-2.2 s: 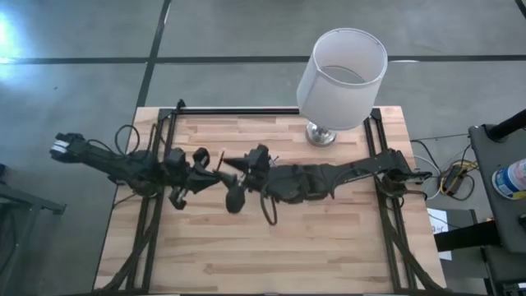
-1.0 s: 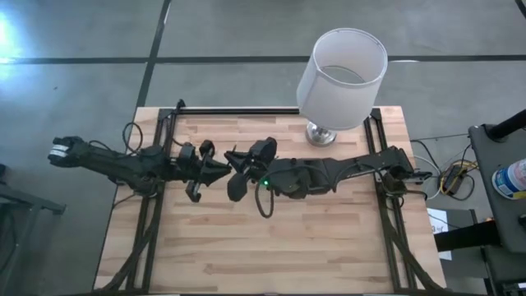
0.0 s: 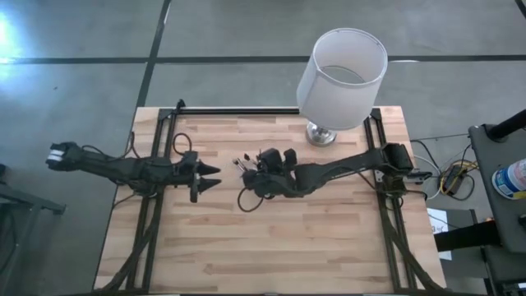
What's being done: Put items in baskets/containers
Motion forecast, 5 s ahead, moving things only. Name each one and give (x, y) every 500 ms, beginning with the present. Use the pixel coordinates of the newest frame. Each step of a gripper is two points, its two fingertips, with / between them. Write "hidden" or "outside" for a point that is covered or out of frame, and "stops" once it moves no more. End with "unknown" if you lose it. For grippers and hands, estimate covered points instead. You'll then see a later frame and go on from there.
robot's left gripper: (220, 170)/(222, 180) (214, 170)/(215, 179) (211, 168)/(211, 176) (209, 166)/(209, 175) (209, 166)/(208, 175) (204, 165)/(202, 173) (208, 165)/(208, 172) stops
robot's right gripper: (257, 155)/(258, 155) (266, 163)/(267, 163) (264, 166)/(265, 165) (258, 169)/(262, 166) (258, 161)/(263, 155) (270, 173)/(272, 168) (281, 175)/(284, 171) (288, 174)/(289, 169) (294, 184)/(294, 177) (330, 177)/(328, 171) (329, 184)/(327, 177)

